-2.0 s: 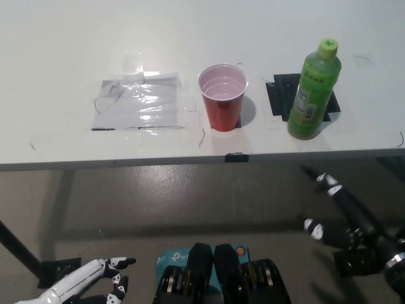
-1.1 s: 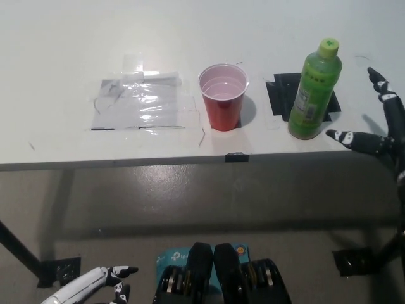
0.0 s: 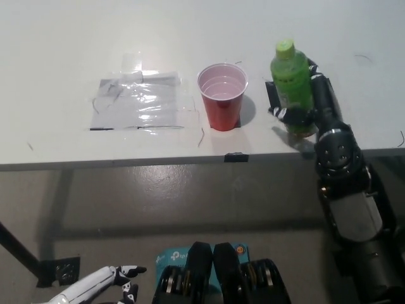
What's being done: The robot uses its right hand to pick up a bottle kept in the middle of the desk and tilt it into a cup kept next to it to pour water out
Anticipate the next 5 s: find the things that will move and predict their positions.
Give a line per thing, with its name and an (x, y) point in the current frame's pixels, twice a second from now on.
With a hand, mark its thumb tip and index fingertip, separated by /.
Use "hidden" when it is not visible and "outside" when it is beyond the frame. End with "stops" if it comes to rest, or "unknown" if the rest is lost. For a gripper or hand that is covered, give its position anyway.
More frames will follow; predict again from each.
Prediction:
green plastic bottle: (294, 90) (315, 85) (327, 69) (310, 65) (276, 78) (284, 51) (271, 47) (276, 24) (270, 21) (260, 29) (266, 25)
right robot hand: (269, 110)/(300, 56) (296, 89)/(316, 68) (310, 70)/(329, 56) (295, 68)/(306, 49) (265, 88)/(267, 60) (285, 66)/(279, 35) (277, 64)/(261, 35) (284, 33)/(264, 12) (279, 27)/(256, 8) (268, 34)/(244, 14) (278, 31)/(254, 9)

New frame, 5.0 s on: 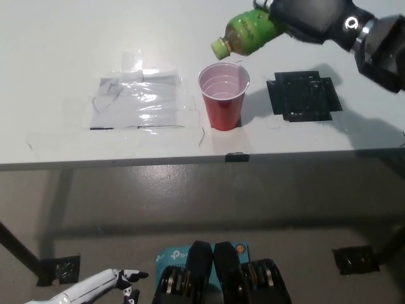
green plastic bottle: (266, 25) (261, 61) (266, 76) (297, 76) (332, 85) (314, 58) (304, 53) (304, 76) (311, 89) (307, 85) (311, 88)
left robot hand: (137, 290)/(148, 275) (138, 292)/(149, 278) (139, 295)/(150, 281) (141, 296)/(152, 282) (142, 299)/(153, 285) (144, 301)/(155, 286) (145, 301)/(155, 286) (143, 299)/(153, 283) stops
right robot hand: (278, 31)/(254, 9) (261, 73)/(253, 46) (251, 84)/(262, 57) (277, 75)/(298, 60) (317, 76)/(343, 75) (295, 54)/(323, 47) (285, 54)/(306, 39) (286, 77)/(307, 61) (293, 88)/(318, 75) (286, 107)/(321, 58) (289, 125)/(327, 69)

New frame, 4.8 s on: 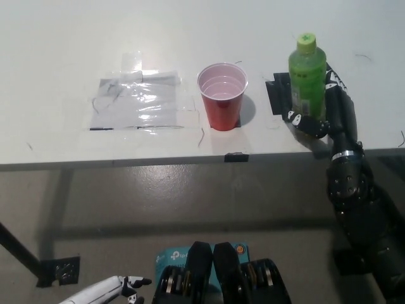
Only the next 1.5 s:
green plastic bottle: (308, 86) (316, 90) (323, 92) (323, 92)
right robot hand: (283, 115)/(323, 61) (297, 140)/(333, 80) (308, 167)/(339, 104) (308, 198)/(333, 137)

